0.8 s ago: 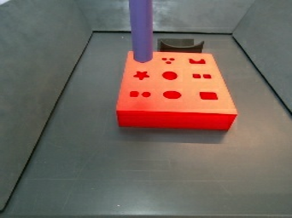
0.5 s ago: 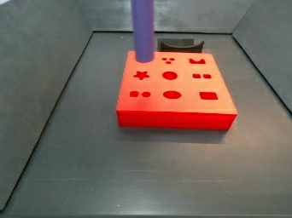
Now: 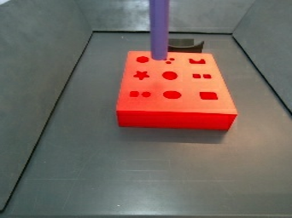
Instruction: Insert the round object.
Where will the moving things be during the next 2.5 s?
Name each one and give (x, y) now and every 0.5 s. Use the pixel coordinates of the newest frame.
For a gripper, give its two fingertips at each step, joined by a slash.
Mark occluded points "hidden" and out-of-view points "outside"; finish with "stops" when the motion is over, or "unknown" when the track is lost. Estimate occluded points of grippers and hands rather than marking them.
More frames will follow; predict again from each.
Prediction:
purple cylindrical peg: (159, 23) (172, 27) (180, 36) (175, 40) (172, 45) (170, 54)
robot gripper: outside outside (172, 3)/(193, 2) (168, 8)/(188, 7) (164, 15)/(185, 14) (162, 26)/(182, 25)

